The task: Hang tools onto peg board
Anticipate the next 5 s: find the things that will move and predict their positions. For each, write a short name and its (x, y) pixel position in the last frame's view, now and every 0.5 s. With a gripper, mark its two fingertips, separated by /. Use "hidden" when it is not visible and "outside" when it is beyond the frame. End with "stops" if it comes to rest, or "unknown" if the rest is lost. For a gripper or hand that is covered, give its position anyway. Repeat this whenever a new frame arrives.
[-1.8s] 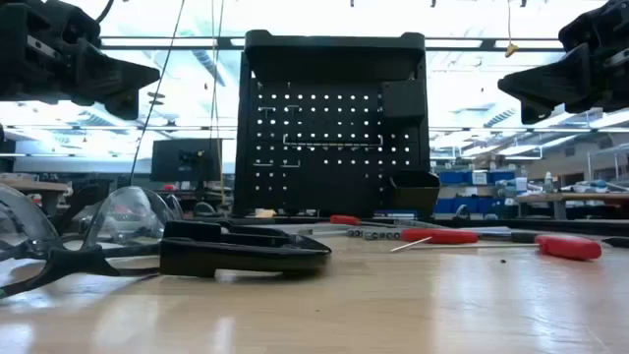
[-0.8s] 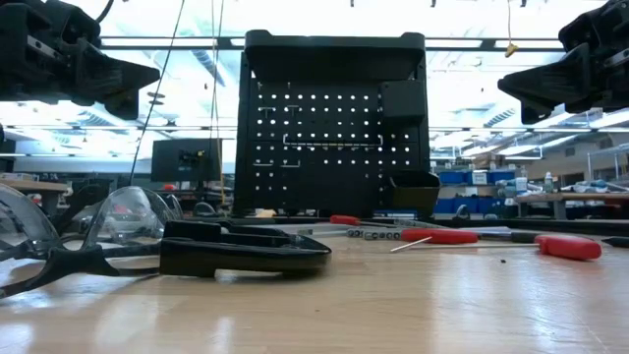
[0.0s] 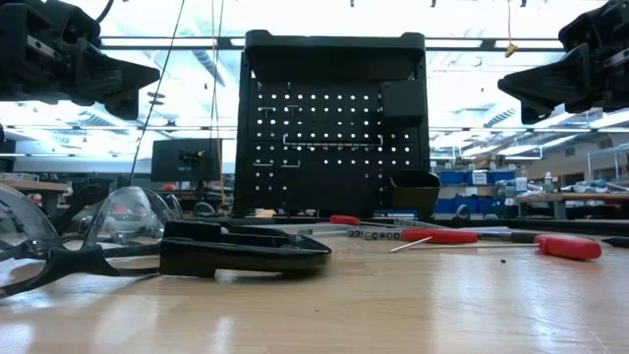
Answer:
robot's left gripper: (155, 77)/(155, 76) (155, 77)/(155, 76) (155, 77)/(155, 76) (155, 77)/(155, 76) (157, 50)/(156, 50) (162, 52)/(162, 51) (172, 77)/(172, 76) (171, 101)/(171, 99) (166, 128)/(163, 118) (182, 132)/(182, 119) (213, 83)/(214, 68)
robot's right gripper: (504, 83)/(498, 87) (504, 83)/(498, 87) (504, 83)/(498, 87) (504, 83)/(498, 87) (502, 58)/(497, 63) (498, 21)/(494, 29) (432, 89)/(432, 95) (343, 104)/(343, 108) (297, 97)/(298, 103) (295, 87)/(295, 93) (286, 71)/(288, 74)

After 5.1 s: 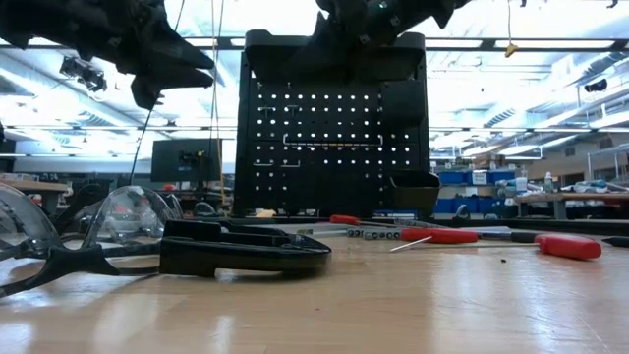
grey utility knife: (303, 229) (303, 229) (303, 229) (303, 229) (303, 229) (305, 229) (312, 225) hidden hidden (384, 10) hidden
red T-handle hex key: (434, 238) (434, 238) (434, 238) (434, 238) (434, 238) (442, 238) (448, 239) stops
red T-handle hex key: (358, 221) (358, 221) (358, 221) (358, 221) (358, 221) (360, 221) (351, 226) (347, 227) stops
grey bit holder: (388, 235) (388, 235) (388, 235) (388, 235) (388, 235) (395, 235) (401, 235) stops
robot's left gripper: (211, 80)/(211, 65) (199, 50)/(200, 35) (200, 49)/(201, 33) (197, 58)/(198, 46) (201, 61)/(203, 51) (200, 63)/(202, 52) stops
robot's right gripper: (287, 71)/(289, 74) (305, 98)/(305, 100) (286, 164)/(282, 162) (315, 217)/(303, 210) (306, 225)/(293, 220) (316, 243)/(304, 240) (316, 227)/(307, 225) (284, 88)/(284, 89) outside outside (373, 14)/(382, 14)

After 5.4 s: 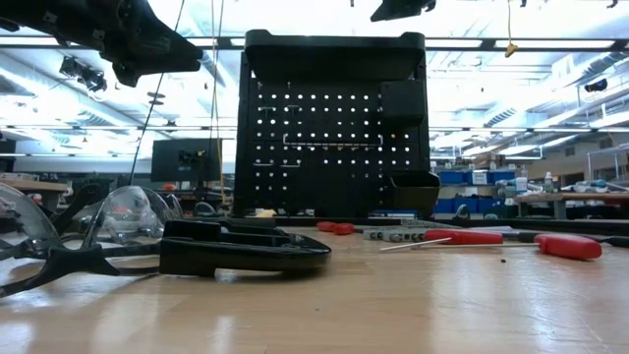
black clamp: (245, 249) (245, 249) (245, 249) (245, 249) (245, 249) (245, 249) (258, 247) (289, 213) (314, 158) (313, 71) hidden
robot's left gripper: (199, 66)/(201, 56) (198, 72)/(199, 62) (196, 76)/(198, 67) (199, 78)/(201, 69) (199, 75)/(201, 66) (197, 43)/(199, 32) (183, 40)/(178, 23) (177, 36)/(171, 17) (179, 42)/(173, 23) (202, 59)/(200, 44) (207, 46)/(203, 26)
robot's right gripper: (371, 19)/(384, 18) outside (323, 15)/(319, 35) (323, 173)/(319, 178) (269, 159)/(266, 171) (234, 219)/(243, 213) (279, 263)/(279, 257) (280, 249)/(280, 247) (309, 153)/(308, 151) (320, 21)/(328, 23) outside

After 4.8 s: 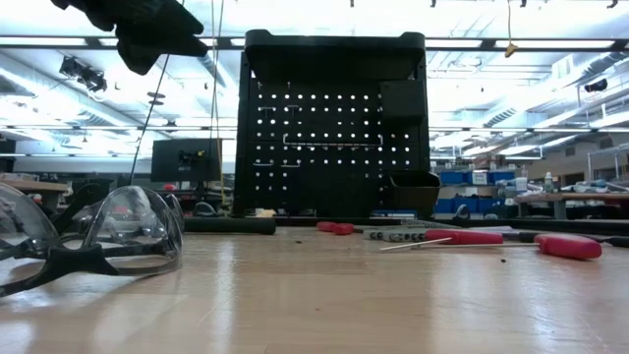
black clamp: hidden (358, 8) (364, 17) (371, 30) (366, 35) (361, 38) hidden hidden hidden hidden hidden
robot's left gripper: (204, 51)/(199, 32) (213, 57)/(210, 38) (217, 54)/(214, 34) (217, 54)/(214, 34) (216, 53)/(212, 33) (213, 51)/(207, 29) (214, 49)/(207, 26) (212, 54)/(205, 33) (210, 80)/(204, 64) (242, 124)/(239, 113) (322, 139)/(324, 127)
robot's right gripper: outside (376, 11)/(388, 10) (381, 21)/(393, 19) (388, 26)/(400, 26) (383, 37)/(396, 36) (376, 32)/(396, 30) (385, 0)/(405, 1) outside/(375, 0) (438, 113)/(429, 126) (488, 192)/(474, 193) (520, 127)/(512, 130)

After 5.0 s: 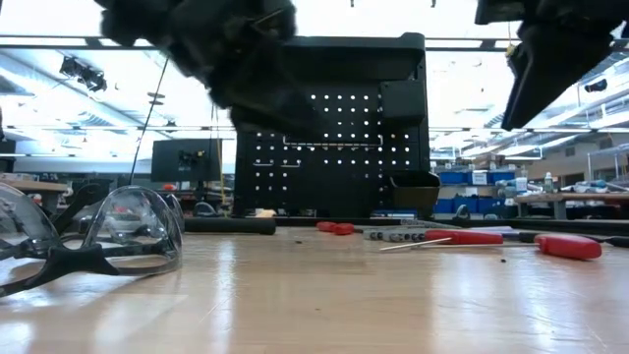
red T-handle hex key: (448, 239) (448, 239) (448, 239) (440, 238) (405, 206) (352, 154) (309, 113) (316, 118) (340, 125) (342, 135) (344, 140)
robot's left gripper: (322, 139)/(324, 127) (406, 174)/(420, 164) (430, 213)/(446, 205) (422, 249)/(435, 247) (410, 251)/(410, 251) (364, 154)/(364, 154) (299, 112)/(299, 112) (319, 119)/(319, 119) (343, 127)/(343, 127) (343, 139)/(343, 139) (341, 140)/(341, 140)
robot's right gripper: (520, 127)/(512, 130) (538, 125)/(532, 127) (522, 105)/(521, 108) (511, 98)/(512, 102) (504, 92)/(507, 97) (504, 55)/(510, 70) (463, 45)/(477, 59) (436, 68)/(453, 72) (465, 24)/(476, 30) (478, 35)/(488, 37) (488, 36)/(498, 37)

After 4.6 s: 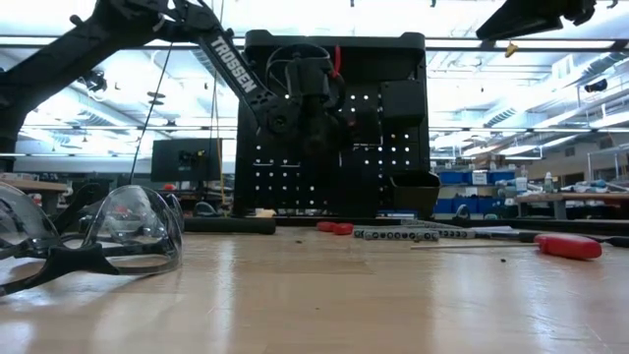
red T-handle hex key: (342, 137) (345, 140) (348, 145) (349, 152) stops
red T-handle hex key: (529, 247) (529, 247) (529, 247) (529, 247) (529, 247) (529, 247) (529, 247) (529, 247) (529, 247) (529, 247) (491, 222)
robot's left gripper: (341, 140)/(341, 140) (348, 139)/(348, 139) (349, 143)/(349, 143) (351, 153)/(355, 151) (355, 167)/(372, 162) (380, 170)/(397, 169) (411, 176)/(411, 166) (463, 154)/(469, 147) (486, 198)/(495, 195) (498, 250)/(510, 255) (483, 264)/(483, 264)
robot's right gripper: (481, 37)/(491, 39) (488, 35)/(498, 37) (487, 34)/(497, 37) (487, 34)/(497, 36) (491, 34)/(500, 37) (497, 41)/(505, 44) (493, 66)/(501, 66) (486, 52)/(494, 55) (498, 21)/(502, 31) stops

